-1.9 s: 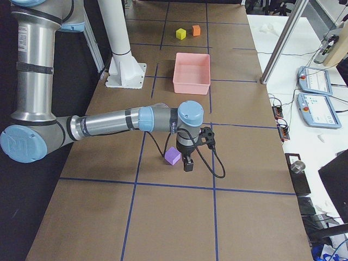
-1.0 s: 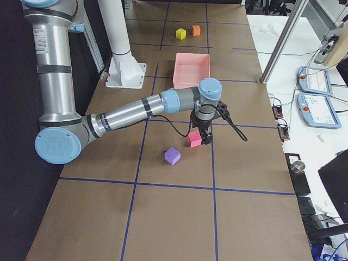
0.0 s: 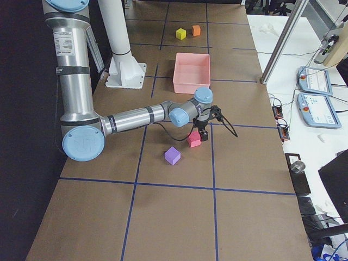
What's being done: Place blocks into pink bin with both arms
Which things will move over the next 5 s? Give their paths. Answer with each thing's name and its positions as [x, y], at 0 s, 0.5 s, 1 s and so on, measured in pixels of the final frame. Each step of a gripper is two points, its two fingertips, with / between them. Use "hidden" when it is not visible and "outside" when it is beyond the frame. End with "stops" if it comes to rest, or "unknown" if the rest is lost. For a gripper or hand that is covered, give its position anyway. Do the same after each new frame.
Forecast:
red block: [194, 139] [194, 138] [194, 136] [198, 116] [203, 86] [194, 84] [183, 84] [182, 84] [182, 84] hidden hidden
robot's left gripper: outside outside outside outside outside outside outside outside/[194, 2] [198, 9]/[198, 13] [198, 19]/[199, 23] [196, 24]/[197, 29]
robot's right gripper: [196, 128]/[202, 140] [190, 134]/[195, 146] [188, 134]/[194, 145] [195, 117]/[199, 125] [200, 79]/[201, 86] [191, 59]/[190, 65] [187, 53]/[185, 63] [195, 58]/[196, 68] [206, 72]/[211, 83] [213, 89]/[220, 101] [212, 96]/[221, 108]

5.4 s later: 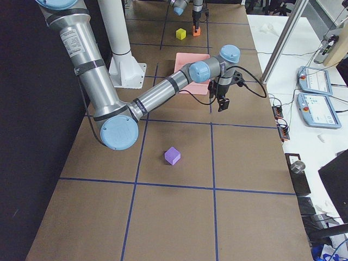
purple block: [172, 156] [172, 156] [172, 156] [172, 156] [172, 156] [172, 156] [172, 156] [172, 156] [172, 156] [178, 143] [188, 119]
orange block: [196, 30] [197, 31] [200, 31] [207, 30] [203, 35] [197, 46] [189, 68] stops
robot's left gripper: [194, 27]/[196, 32] [193, 30]/[194, 34] [197, 30]/[197, 33] [204, 30]/[205, 33] [200, 36]/[202, 40] [190, 48]/[190, 53] [185, 52]/[185, 59] [185, 52]/[184, 59] [185, 52]/[184, 58] [185, 49]/[184, 56] [189, 41]/[186, 47]
robot's right gripper: [211, 99]/[220, 111] [210, 101]/[218, 113] [208, 104]/[217, 116] [201, 117]/[210, 130] [188, 127]/[196, 141] [182, 132]/[192, 144] [174, 141]/[185, 152] [167, 149]/[178, 160] [166, 154]/[174, 162] [171, 142]/[177, 150] [184, 115]/[187, 124]

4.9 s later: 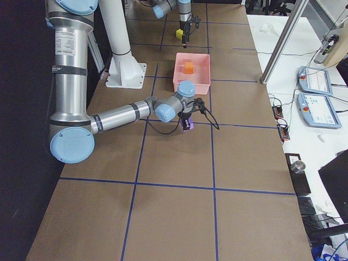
purple block: [187, 124] [191, 97] [192, 78] [187, 79] [181, 79] stops
robot's left gripper: [188, 42]/[185, 48] [195, 31]/[190, 37] [197, 19]/[192, 24] [193, 16]/[188, 21] [191, 18]/[184, 22] [185, 24]/[179, 28] [184, 28]/[178, 32] [184, 29]/[178, 33] [183, 32]/[178, 36] [182, 34]/[178, 37] [184, 33]/[181, 35]
robot's right gripper: [182, 120]/[185, 129] [192, 90]/[192, 97] [188, 67]/[188, 73] [182, 61]/[181, 69] [183, 62]/[182, 70] [182, 64]/[182, 73] [182, 65]/[182, 74] [182, 67]/[182, 75] [182, 68]/[182, 77] [182, 67]/[182, 76] [185, 68]/[187, 77]

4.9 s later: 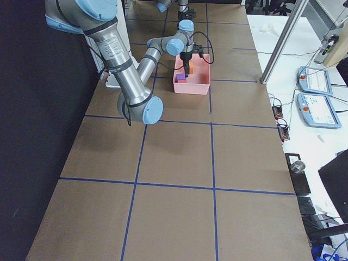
yellow block: hidden hidden [190, 43] [191, 57] [191, 71] [191, 77] stops
robot's left gripper: [183, 32]/[180, 35] [190, 34]/[188, 37] [192, 43]/[191, 47] [192, 60]/[192, 65] [195, 53]/[194, 60] [200, 35]/[197, 41] [203, 11]/[199, 16] outside outside stops
robot's right gripper: [184, 67]/[185, 76] [191, 74]/[195, 84] [199, 88]/[205, 99] [199, 103]/[207, 114] [193, 115]/[201, 128] [180, 142]/[186, 157] [168, 164]/[173, 182] stops

